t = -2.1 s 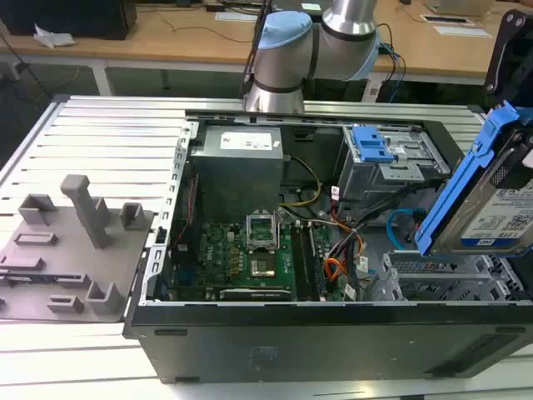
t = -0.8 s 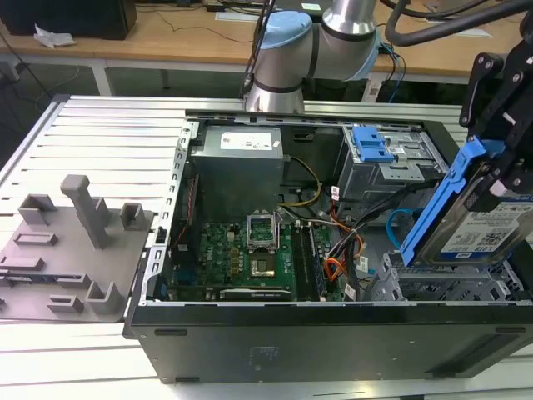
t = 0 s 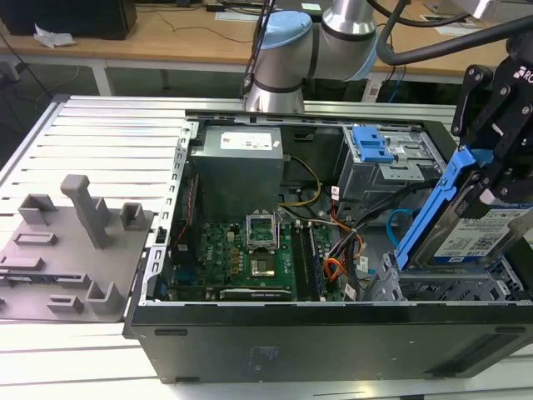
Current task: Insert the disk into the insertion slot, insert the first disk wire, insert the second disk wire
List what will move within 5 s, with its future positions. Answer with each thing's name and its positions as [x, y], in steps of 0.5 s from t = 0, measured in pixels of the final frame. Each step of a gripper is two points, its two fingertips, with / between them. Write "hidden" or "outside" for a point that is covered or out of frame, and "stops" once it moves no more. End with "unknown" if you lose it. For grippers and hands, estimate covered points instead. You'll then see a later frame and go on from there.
hard disk in blue caddy: [478, 217] [475, 218] [471, 220] [467, 225] [463, 229] [460, 234] [455, 240] [440, 258] [426, 276] stops
gripper: [458, 185]/[472, 206] [454, 185]/[467, 206] [451, 189]/[464, 209] [446, 196]/[458, 216] [442, 201]/[454, 221] [438, 207]/[450, 228] [436, 210]/[447, 230] [435, 207]/[449, 233] [436, 211]/[447, 230] [441, 220]/[442, 220] [441, 220]/[442, 221]

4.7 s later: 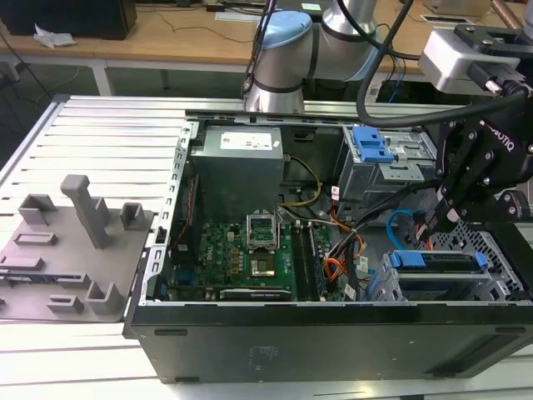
gripper: [441, 220]/[442, 220] [442, 220]/[443, 220] [452, 221]/[452, 221] [454, 224]/[454, 225] [447, 234]/[448, 234] [450, 238]/[450, 238] [451, 238]/[451, 238] [451, 238]/[451, 238] [457, 238]/[457, 238] stops

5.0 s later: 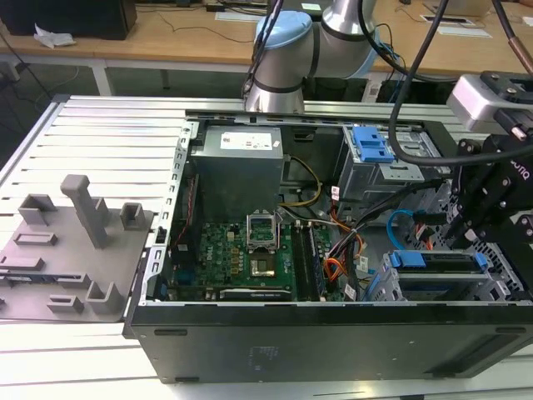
gripper: [456, 234]/[457, 235] [451, 224]/[462, 243] [448, 220]/[459, 238] [445, 213]/[455, 231] [441, 207]/[451, 224] [436, 200]/[446, 216] [431, 191]/[440, 206] [425, 181]/[434, 195] [421, 175]/[429, 189] [423, 180]/[432, 193] [426, 186]/[435, 199]

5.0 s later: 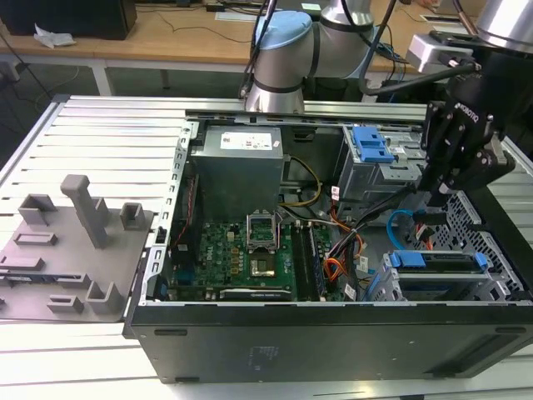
multicoloured disk power wire with black connector: [426, 230] [426, 230] [426, 230] [426, 230] [426, 230] [426, 230] [426, 229] [428, 233] [431, 238] stops
gripper: [426, 186]/[435, 199] [429, 191]/[437, 203] [431, 196]/[440, 208] [430, 199]/[439, 212] [430, 203]/[438, 216] [431, 206]/[437, 215] [433, 209]/[436, 212] [437, 215]/[439, 219] [443, 229]/[446, 232] stops

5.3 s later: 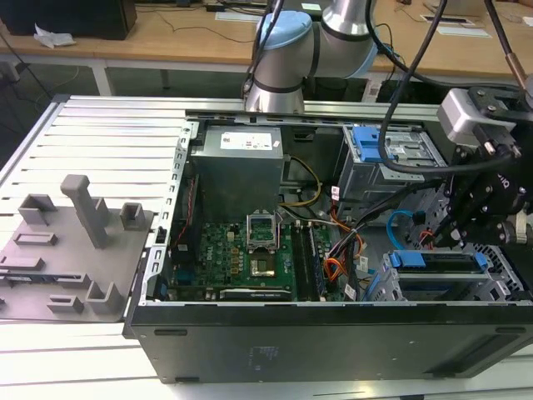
gripper: [444, 230]/[445, 235] [444, 231]/[446, 235] [447, 234]/[449, 239] [453, 237]/[455, 241] [456, 240]/[458, 244] stops

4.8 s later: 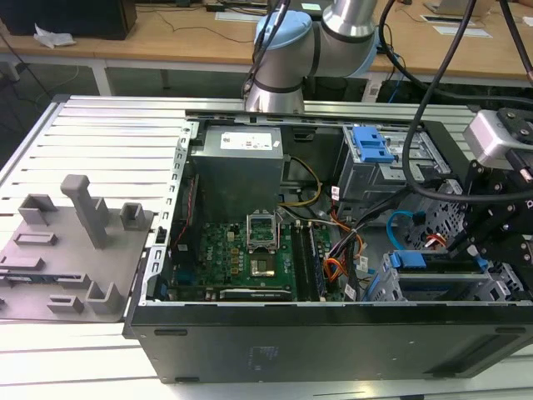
gripper: [458, 244]/[460, 248] [458, 244]/[460, 248] [458, 241]/[462, 251] [463, 234]/[467, 243] [462, 241]/[462, 241] [461, 243]/[461, 243] [463, 241]/[463, 241] [463, 236]/[463, 237] [456, 236]/[456, 236] [462, 227]/[462, 228] [462, 227]/[462, 228]

